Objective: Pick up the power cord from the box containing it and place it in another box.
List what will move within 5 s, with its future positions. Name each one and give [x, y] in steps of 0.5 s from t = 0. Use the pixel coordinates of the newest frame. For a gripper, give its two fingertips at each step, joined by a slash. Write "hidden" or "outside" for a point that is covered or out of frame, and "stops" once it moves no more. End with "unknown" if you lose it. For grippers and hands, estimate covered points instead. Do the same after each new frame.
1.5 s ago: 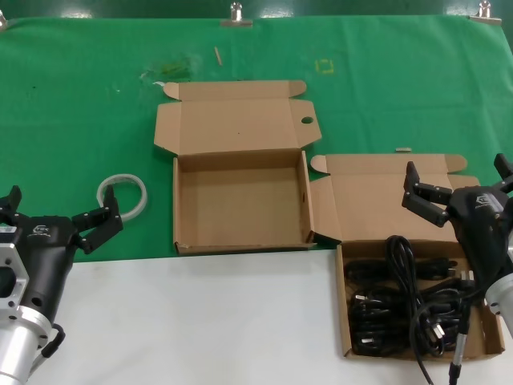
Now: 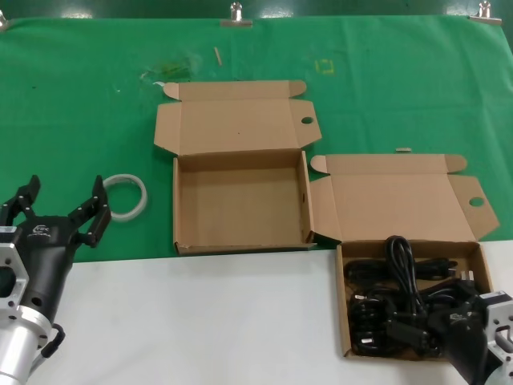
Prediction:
black bundled power cord: [414, 295] [414, 296] [416, 294] [417, 271] [388, 202] [388, 195] [407, 268] [419, 288] [427, 288] [436, 278] [440, 267]
black bundled power cord: [411, 299] [411, 299] [412, 299] [407, 281] [378, 212] [356, 188] [388, 287] [384, 280] [382, 278] [386, 276] [394, 272]
robot's left gripper: [42, 172]/[101, 174] [57, 169]/[89, 170] [70, 168]/[78, 168] stops
robot's right gripper: [386, 301]/[453, 286] [386, 289]/[443, 276] [396, 279]/[428, 274] [409, 262]/[421, 260] [355, 174]/[367, 171] [357, 173]/[368, 170] [390, 248]/[401, 243] [405, 276]/[416, 273] [408, 274]/[423, 270] [421, 267]/[433, 264] [422, 249]/[433, 246]

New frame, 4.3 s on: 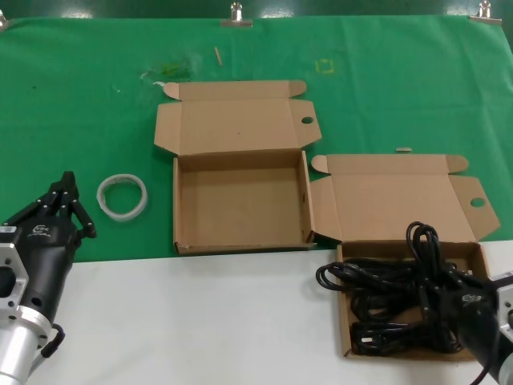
black bundled power cord: [434, 285] [438, 268] [443, 273] [454, 257] [443, 229] [336, 192] [256, 169] [248, 170] [240, 171] stops
black bundled power cord: [382, 278] [391, 274] [397, 271] [411, 273] [416, 274] stops
robot's left gripper: [72, 168]/[77, 168] [72, 168]/[77, 168] [72, 168]/[77, 168] [72, 168]/[77, 168] [72, 168]/[77, 168] [72, 168]/[77, 168] [72, 168]/[77, 168] [72, 168]/[77, 168] [72, 168]/[77, 168] [70, 168]/[78, 168] [59, 169]/[89, 170]
robot's right gripper: [415, 270]/[431, 265] [424, 254]/[435, 251] [425, 258]/[436, 255] [439, 242]/[450, 237] [424, 222]/[436, 217] [322, 164]/[333, 160] [224, 161]/[233, 155] [222, 167]/[233, 157] [251, 88]/[286, 69] [286, 72]/[346, 48] [305, 99]/[382, 74]

